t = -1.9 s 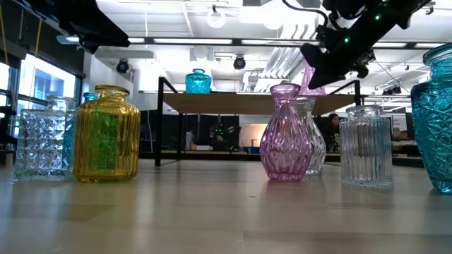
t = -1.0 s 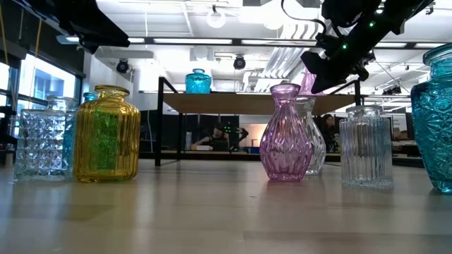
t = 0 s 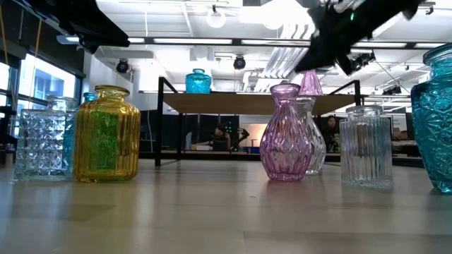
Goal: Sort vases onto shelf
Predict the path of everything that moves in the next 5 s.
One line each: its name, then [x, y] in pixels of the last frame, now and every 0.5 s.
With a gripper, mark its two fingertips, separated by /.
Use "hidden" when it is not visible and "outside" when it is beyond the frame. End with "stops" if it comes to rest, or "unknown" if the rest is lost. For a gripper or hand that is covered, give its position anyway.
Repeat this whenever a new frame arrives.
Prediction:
clear bulbous glass vase: [304, 138] [304, 138] [304, 138] [304, 138] [304, 138] [304, 138] [309, 138] [313, 124] [314, 98] [298, 38] [291, 62]
robot's left gripper: [130, 43]/[128, 39] [131, 42]/[129, 38] [131, 36]/[129, 31] [131, 35]/[129, 31] [131, 35]/[129, 30] [131, 35]/[129, 30] [131, 35]/[129, 30] [131, 35]/[129, 30] [131, 35]/[129, 30] [132, 35]/[129, 30] [134, 30]/[131, 25]
robot's right gripper: [293, 67]/[293, 67] outside [293, 30]/[293, 30] [317, 64]/[315, 66] [313, 85]/[311, 85] [310, 88]/[305, 91] [315, 115]/[311, 115] [317, 116]/[317, 116] [319, 67]/[319, 67] [306, 10]/[306, 10] [295, 50]/[295, 50]

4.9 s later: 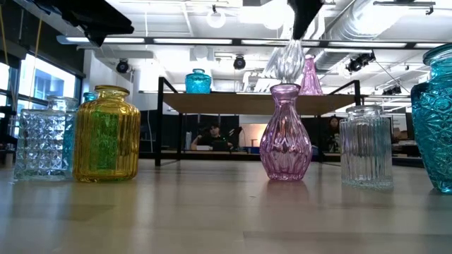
clear bulbous glass vase: [291, 59] [293, 75] [289, 78] [287, 78] [280, 78] [275, 78] stops
robot's left gripper: [134, 30]/[131, 25] [134, 30]/[132, 25] [134, 29]/[132, 25] [134, 30]/[132, 25] [134, 30]/[132, 25] [134, 30]/[132, 25] [134, 30]/[132, 25] [134, 29]/[132, 25] [131, 32]/[128, 28] [116, 48]/[115, 46] [115, 50]/[115, 48]
robot's right gripper: [296, 42]/[296, 42] [296, 61]/[296, 61] [292, 63]/[292, 63] [288, 62]/[287, 62] [277, 61]/[277, 61] [273, 60]/[272, 60] [273, 59]/[272, 59] [268, 29]/[268, 30] [295, 53]/[296, 53] [305, 56]/[305, 56] [292, 73]/[292, 73]

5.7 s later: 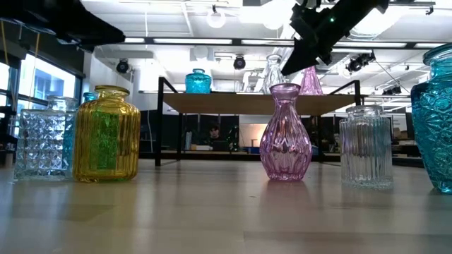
clear bulbous glass vase: [274, 78] [274, 78] [274, 78] [271, 78] [266, 80] [261, 81] stops
robot's left gripper: [127, 39]/[125, 36] [141, 52]/[141, 50] [134, 65]/[134, 62] [135, 60]/[134, 57] stops
robot's right gripper: [282, 74]/[282, 74] [281, 74]/[281, 74] [281, 74]/[281, 74] [283, 80]/[283, 80] [270, 85]/[270, 85] [268, 83]/[268, 83] [257, 83]/[257, 83] [256, 88]/[256, 88] [258, 88]/[258, 88] [259, 88]/[259, 88] [254, 84]/[254, 84]

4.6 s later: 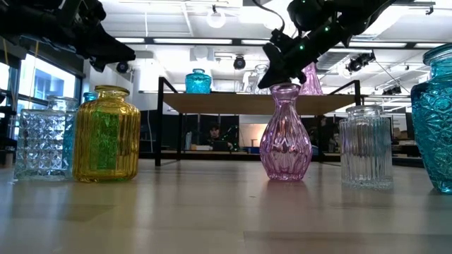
robot's left gripper: [136, 57]/[135, 54] [136, 57]/[135, 54] [132, 63]/[130, 59] [130, 18]/[125, 10] outside [194, 4]/[189, 1] [162, 53]/[152, 45] [67, 71]/[24, 41] [72, 81]/[36, 58] [66, 109]/[31, 93] [64, 108]/[51, 101]
robot's right gripper: [258, 88]/[258, 88] [252, 82]/[252, 82] [250, 38]/[250, 38] [283, 45]/[283, 45] [297, 58]/[297, 58] [318, 64]/[318, 64] [329, 57]/[329, 57] [331, 57]/[331, 57] [337, 55]/[337, 55] [347, 50]/[347, 50] [348, 46]/[348, 46]

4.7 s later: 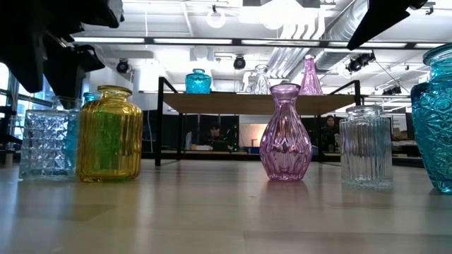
clear square textured vase: [58, 140] [53, 140] [58, 115] [99, 54] [167, 33] [224, 43] [246, 55] [254, 67] [258, 72] [260, 75] [263, 76]
yellow ribbed glass vase: [109, 135] [113, 135] [122, 136] [143, 136] [151, 137] stops
robot's left gripper: [67, 110]/[36, 96] [57, 105]/[54, 104] [44, 85]/[43, 85] [93, 8]/[93, 7] [170, 3]/[170, 3] [226, 17]/[226, 17] [248, 50]/[248, 49] [251, 55]/[251, 55] [251, 60]/[251, 60] [255, 62]/[255, 61] [259, 58]/[259, 57]
robot's right gripper: [349, 48]/[349, 48] [348, 46]/[348, 46] [348, 46]/[348, 46] [350, 46]/[350, 46] [353, 42]/[353, 42] [356, 44]/[356, 44] [365, 48]/[365, 48] [378, 43]/[378, 43] stops

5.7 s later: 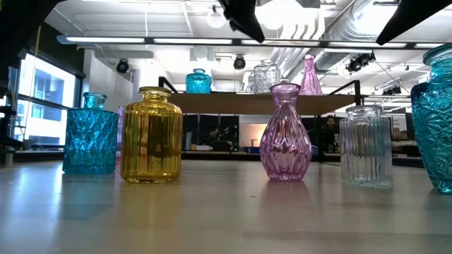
robot's left gripper: [261, 41]/[261, 40] [249, 56]/[249, 56] [200, 40]/[200, 40] [246, 53]/[246, 53] [285, 62]/[285, 62] [281, 72]/[281, 72] [277, 73]/[277, 73] [275, 72]/[275, 72] [274, 71]/[274, 71] [280, 65]/[280, 65] [278, 72]/[278, 72]
robot's right gripper: [379, 43]/[379, 43] [395, 16]/[395, 16] [388, 34]/[388, 34] [359, 6]/[359, 6] [349, 3]/[349, 3] stops

